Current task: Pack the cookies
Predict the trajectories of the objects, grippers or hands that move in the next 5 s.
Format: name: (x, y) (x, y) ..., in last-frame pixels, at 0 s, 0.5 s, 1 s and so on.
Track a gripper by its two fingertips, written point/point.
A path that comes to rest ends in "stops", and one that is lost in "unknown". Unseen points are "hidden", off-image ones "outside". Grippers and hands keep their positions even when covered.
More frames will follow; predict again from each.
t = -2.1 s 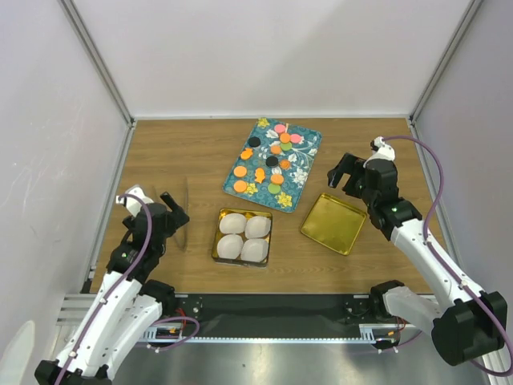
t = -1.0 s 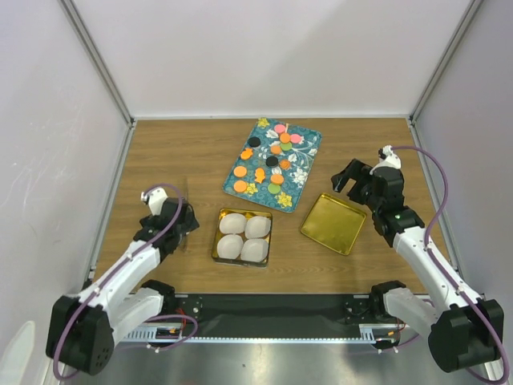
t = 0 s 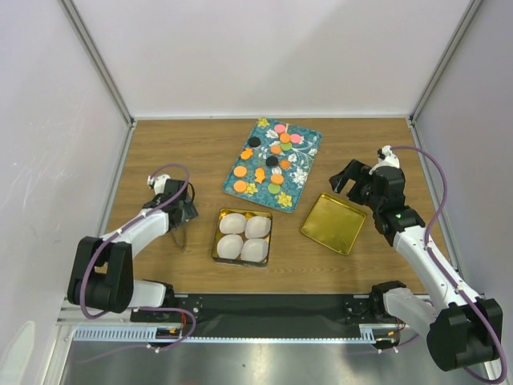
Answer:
metal tongs: (176, 213) (186, 202) (190, 198) (187, 190) (179, 173) (205, 171) (231, 172) (246, 175) (250, 181) stops
robot's left gripper: (164, 225)/(186, 214) (175, 215)/(195, 205) (176, 208)/(197, 199) (178, 209)/(196, 201) (173, 189)/(188, 182) (187, 185)/(203, 182) (225, 181)/(239, 182) (238, 186)/(251, 188) (243, 187)/(256, 189) stops

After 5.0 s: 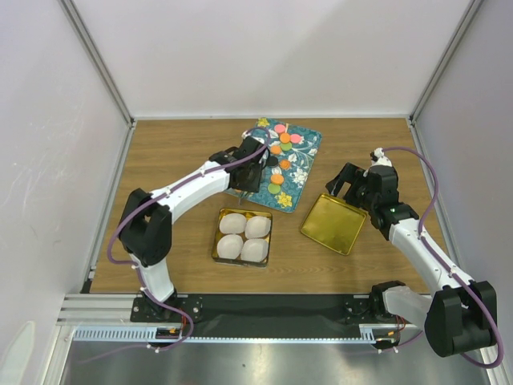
metal tongs: (252, 181) (244, 187) (226, 225) (222, 238) (222, 238) (229, 223) (256, 195) (264, 187) (267, 185) (266, 184) (261, 182)
orange fish-shaped cookie: hidden (255, 172) (240, 203) (234, 216) (233, 222) stops
robot's left gripper: (246, 187)/(255, 189) (239, 185)/(248, 187) (219, 228)/(228, 230) (215, 241)/(225, 242) (212, 240)/(226, 242) (218, 224)/(231, 226) (248, 192)/(264, 196) (258, 188)/(273, 192) (259, 187)/(274, 192) (262, 187)/(271, 190) (255, 181)/(264, 183)

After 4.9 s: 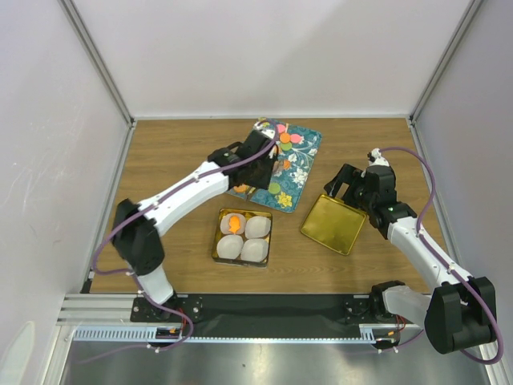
metal tongs: (264, 178) (242, 210) (238, 232) (240, 233) (237, 237) (237, 236) (239, 230) (255, 205) (262, 196) stops
round orange cookie: (274, 167) (258, 191) (255, 213) (256, 213) (254, 220) (256, 228) stops
robot's left gripper: (257, 180)/(267, 183) (235, 211)/(245, 214) (231, 232)/(242, 235) (233, 234)/(243, 238) (231, 237)/(241, 241) (229, 240)/(243, 244) (231, 232)/(244, 236) (246, 197)/(262, 203) (251, 197)/(267, 203) stops

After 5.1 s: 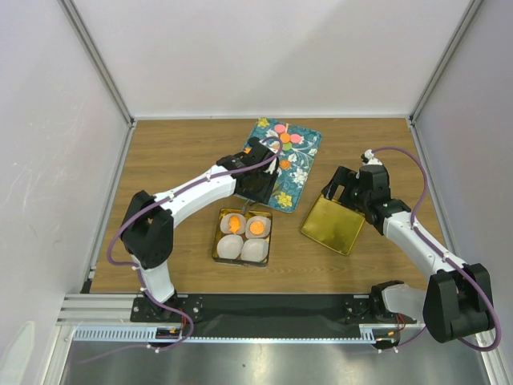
metal tongs: (262, 195) (262, 195) (260, 196) (249, 193) (219, 233) (214, 252) (210, 258) (211, 259) (217, 233) (226, 198) (230, 191)
round green cookie: (274, 188) (274, 188) (272, 186) (263, 179) (238, 212) (232, 233) (230, 240) (231, 245) stops
robot's left gripper: (253, 196)/(266, 201) (254, 199)/(265, 203) (253, 197)/(262, 201) (245, 192)/(253, 195) (212, 234)/(221, 236) (208, 253)/(217, 255) (205, 261)/(214, 264) (202, 261)/(217, 266) (212, 236)/(226, 240) (219, 196)/(233, 198) (224, 192)/(238, 194)

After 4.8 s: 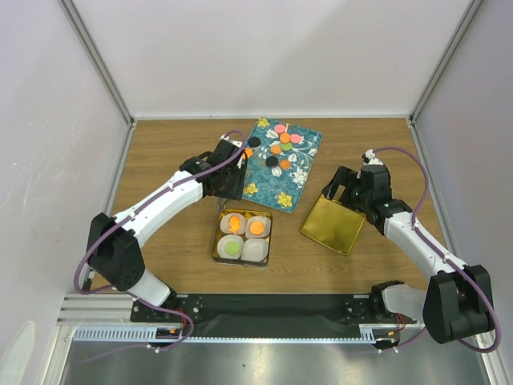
metal tongs: (230, 191) (230, 192) (230, 193) (230, 194) (230, 191) (231, 211) (231, 240) (230, 259) (232, 261) (230, 257) (203, 206)
round orange cookie: hidden hidden hidden hidden (238, 181) (246, 196) (251, 223) (251, 243) (254, 246) stops
robot's left gripper: (224, 193)/(238, 195) (223, 192)/(237, 194) (223, 198)/(237, 200) (224, 199)/(235, 201) (224, 197)/(233, 198) (231, 200)/(240, 203) (222, 240)/(231, 245) (222, 259)/(231, 264) (225, 259)/(236, 266) (225, 258)/(237, 265) (199, 210)/(212, 211)

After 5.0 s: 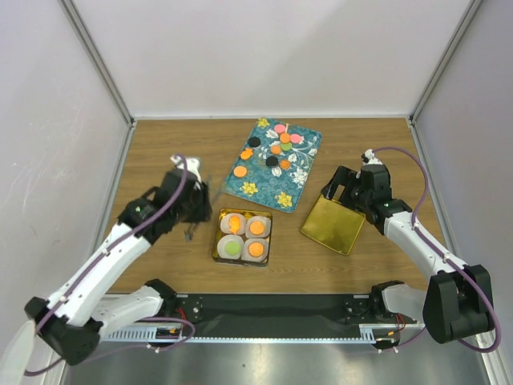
metal tongs: (204, 208) (189, 187) (191, 195) stops
gold tin lid: (333, 224) (333, 224) (333, 224) (333, 224) (333, 224) (333, 224) (335, 222) (329, 207) (303, 199) (276, 203) (274, 198)
robot's left gripper: (198, 210)/(212, 211) (187, 198)/(197, 195) (182, 205)/(200, 200) (172, 183)/(197, 174) (232, 204)/(253, 214) (230, 226)/(248, 240) (229, 226)/(247, 240) (229, 225)/(249, 238) (235, 197)/(253, 204) (245, 198)/(260, 202) (255, 194)/(258, 194)
robot's right gripper: (323, 191)/(345, 199) (321, 191)/(343, 199) (319, 191)/(342, 198) (327, 195)/(351, 203) (355, 215)/(376, 230) (357, 229)/(367, 239) (356, 233)/(360, 236) (364, 220)/(364, 220) (323, 209)/(323, 209) (305, 208)/(305, 208) (300, 205)/(300, 205)

